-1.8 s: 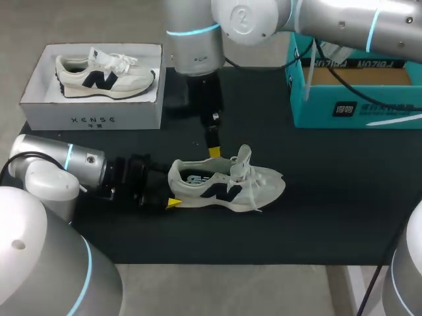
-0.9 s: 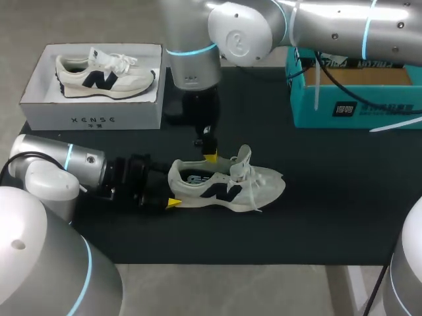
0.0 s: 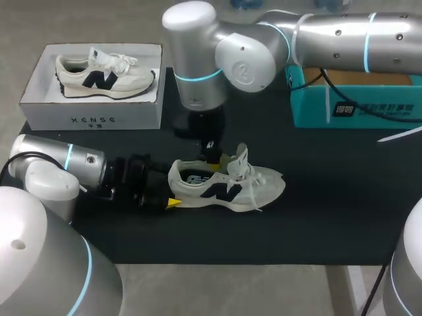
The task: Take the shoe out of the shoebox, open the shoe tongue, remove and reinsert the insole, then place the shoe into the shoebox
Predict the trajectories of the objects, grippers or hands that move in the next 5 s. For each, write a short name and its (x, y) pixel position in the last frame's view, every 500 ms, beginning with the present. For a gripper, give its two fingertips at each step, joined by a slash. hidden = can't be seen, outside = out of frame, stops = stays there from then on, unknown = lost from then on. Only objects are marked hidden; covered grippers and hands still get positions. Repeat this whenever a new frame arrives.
robot's right gripper: (218, 170)/(218, 170) (215, 168)/(215, 168) (215, 169)/(215, 169) (211, 174)/(215, 167) (203, 183)/(207, 174) (203, 187)/(207, 178) (205, 186)/(206, 185) (209, 186)/(209, 186) (211, 180)/(211, 180) (208, 181)/(208, 181) (206, 185)/(209, 177)

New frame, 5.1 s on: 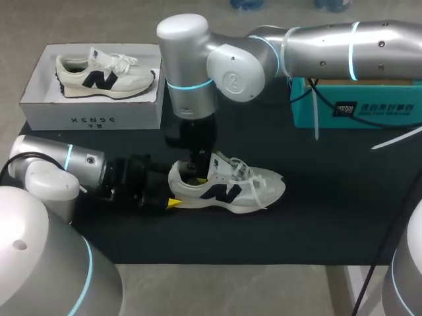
robot's right gripper: (206, 185)/(210, 177) (200, 194)/(204, 185) (205, 192)/(205, 191) (209, 184)/(209, 184) (214, 172)/(214, 172) (212, 175)/(212, 175) (210, 177)/(210, 175) (207, 183)/(211, 175) (202, 192)/(206, 186) (206, 189)/(207, 188) (208, 189)/(208, 189)

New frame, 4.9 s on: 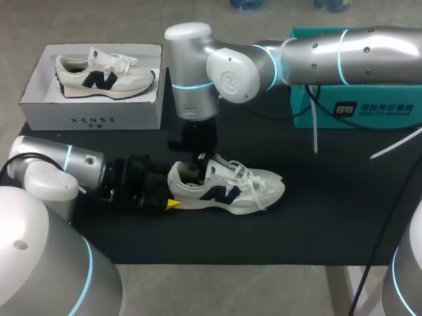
black insole: (226, 188) (227, 186) (229, 183) (231, 181) (220, 175) (209, 169) (198, 163) (199, 162) (199, 157) (199, 144) (200, 131)
robot's right gripper: (207, 190)/(208, 189) (210, 183)/(210, 182) (215, 178)/(215, 178) (223, 167)/(223, 167) (207, 151)/(208, 151) (195, 128)/(195, 128) (189, 141)/(191, 136) (193, 152)/(200, 140) (194, 151)/(197, 145) (193, 145)/(193, 144) (193, 121)/(194, 120)

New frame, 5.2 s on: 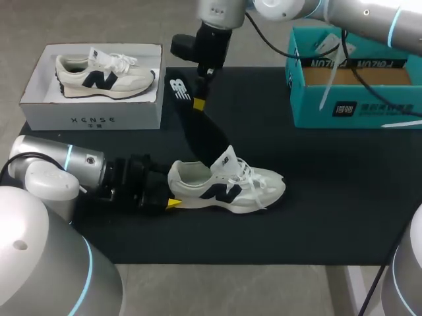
black insole: (200, 126) (200, 126) (207, 101) (214, 76) (230, 53) (243, 48) (246, 49) stops
robot's left gripper: (182, 179)/(181, 202) (182, 179)/(181, 202) (182, 179)/(181, 202) (182, 179)/(181, 202) (182, 179)/(181, 202) (182, 179)/(181, 202) (182, 175)/(180, 201) (176, 172)/(173, 202) (164, 148)/(156, 179) (153, 140)/(142, 172) (153, 131)/(140, 162)
robot's right gripper: (198, 109)/(199, 109) (199, 110)/(199, 109) (186, 93)/(186, 92) (209, 65)/(210, 65) (237, 32)/(237, 32) (254, 25)/(254, 25) stops

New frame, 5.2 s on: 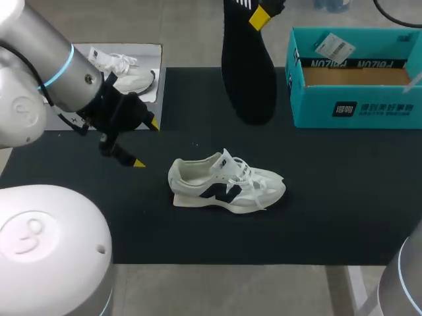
white sneaker with black logo: (226, 185) (226, 185) (226, 185) (226, 185) (226, 185) (226, 185) (225, 183) (226, 181) (225, 186) (231, 197) (235, 204)
black insole: (246, 49) (250, 49) (253, 50) (254, 51) (254, 51) (254, 51) (254, 51) (255, 50) (261, 47) (268, 43) (273, 41)
robot's left gripper: (155, 133)/(143, 164) (155, 133)/(143, 164) (166, 131)/(155, 164) (195, 140)/(187, 172) (204, 151)/(198, 178) (207, 161)/(204, 174) (205, 165)/(204, 166) (215, 151)/(214, 151) (224, 152)/(223, 152) (233, 163)/(232, 163) (244, 173)/(243, 173)
robot's right gripper: (254, 28)/(255, 27) (257, 28)/(257, 28) (262, 29)/(263, 29) (262, 29)/(263, 29) (262, 29)/(263, 29) (262, 29)/(263, 29) (262, 29)/(263, 29) (263, 29)/(263, 29) (272, 22)/(273, 22) (283, 16)/(283, 16) (283, 17)/(284, 17)

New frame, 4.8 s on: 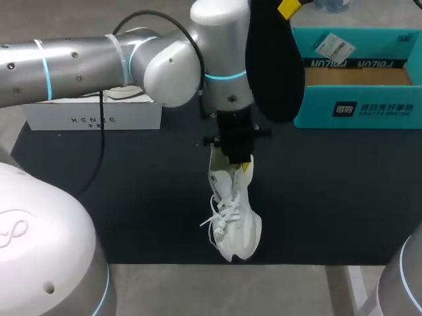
robot's left gripper: (242, 170)/(241, 170) (245, 174)/(244, 174) (255, 171)/(248, 172) (264, 133)/(237, 151) (234, 111)/(213, 140) (225, 99)/(216, 135) (221, 99)/(221, 136) (224, 101)/(224, 138) (237, 103)/(237, 138) (250, 90)/(248, 124) (249, 89)/(248, 124)

